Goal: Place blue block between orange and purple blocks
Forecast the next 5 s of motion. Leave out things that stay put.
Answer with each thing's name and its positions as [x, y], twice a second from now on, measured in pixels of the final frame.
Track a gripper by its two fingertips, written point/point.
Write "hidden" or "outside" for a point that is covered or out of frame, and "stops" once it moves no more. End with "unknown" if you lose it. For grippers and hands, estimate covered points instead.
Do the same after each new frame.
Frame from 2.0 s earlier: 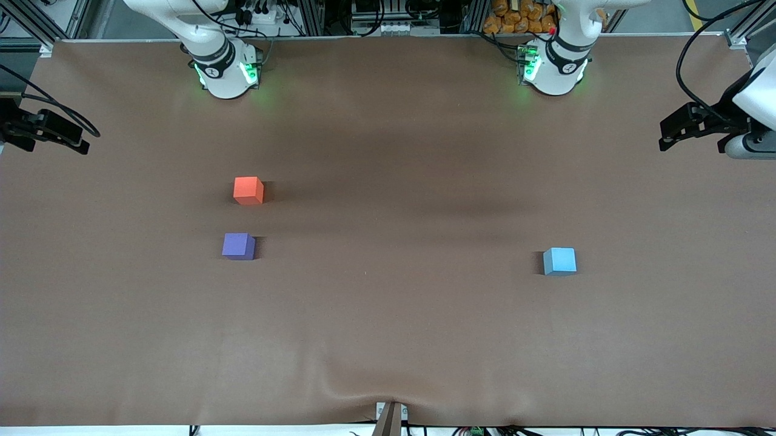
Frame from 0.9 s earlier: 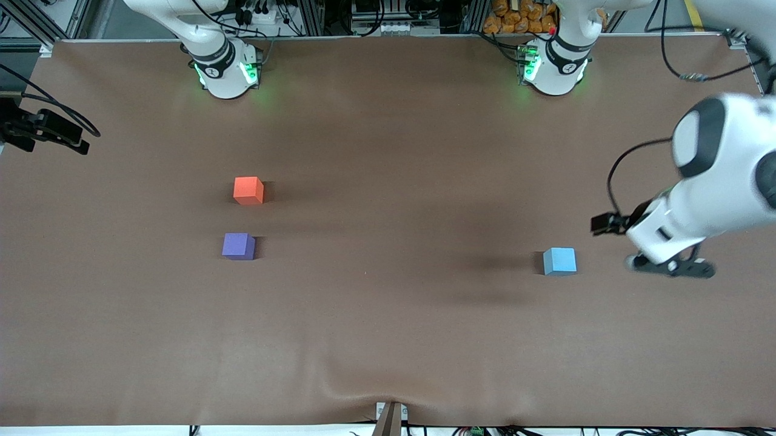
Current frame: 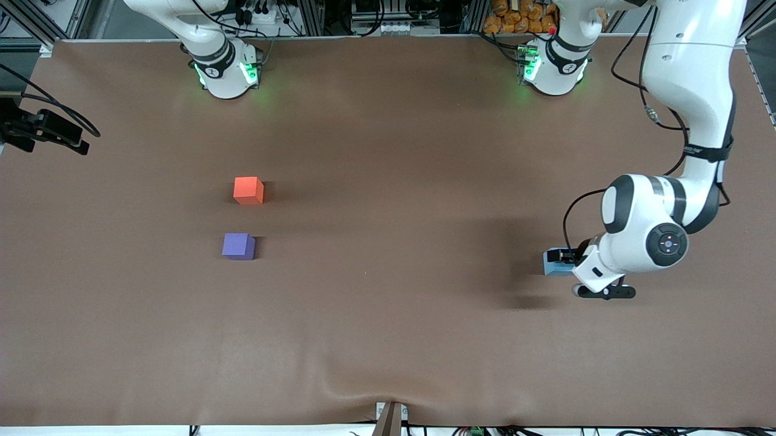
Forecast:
light blue block: [559, 262] [546, 262] [534, 263] [481, 243] [403, 210] [364, 201] stops
robot's left gripper: [553, 259]/[586, 259] [544, 260]/[576, 259] [542, 263]/[562, 264] [450, 243]/[470, 244] [362, 191]/[381, 191] [349, 197]/[375, 197] [346, 210]/[383, 209] [485, 248]/[527, 248] [597, 250]/[635, 253] [584, 205]/[624, 210] [630, 180]/[676, 184]
robot's right gripper: [36, 148]/[85, 150] [36, 148]/[86, 151] [36, 148]/[86, 151] [36, 149]/[86, 151] [37, 149]/[86, 151] [37, 149]/[87, 151] [62, 159]/[110, 159] [167, 156]/[209, 153] [297, 160]/[335, 164] [355, 181]/[387, 183] [353, 190]/[384, 192]

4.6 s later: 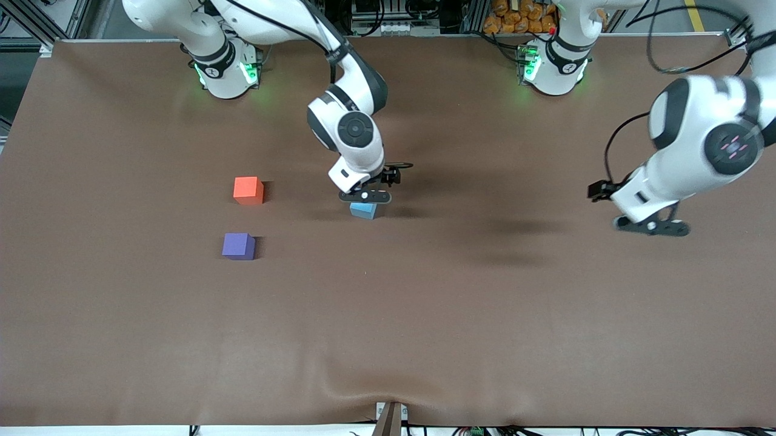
light blue block: [364, 203] [364, 203] [364, 203] [364, 203] [341, 202] [281, 205] [244, 215] stops
robot's left gripper: [595, 199]/[636, 203] [644, 165]/[693, 170] [660, 144]/[713, 150] [660, 148]/[711, 153] [658, 150]/[709, 155] stops
robot's right gripper: [357, 183]/[388, 184] [352, 194]/[383, 195] [349, 199]/[380, 201] [354, 202]/[374, 203] [345, 204]/[364, 205] [260, 196]/[279, 197] [227, 218]/[244, 218] [220, 219]/[237, 217] [223, 219]/[240, 217] stops

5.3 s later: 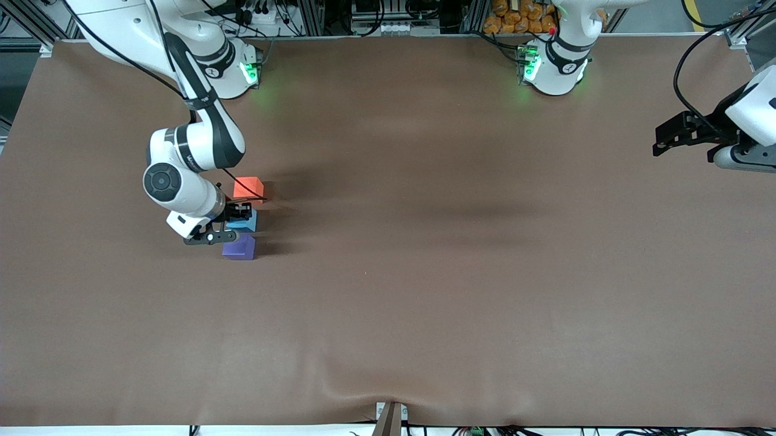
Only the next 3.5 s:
robot's right gripper: [230, 218]/[245, 217] [231, 219]/[246, 217] [220, 218]/[251, 215] [157, 226]/[194, 226] [42, 186]/[84, 190] [18, 140]/[67, 142] [43, 133]/[96, 133] [34, 136]/[88, 137]

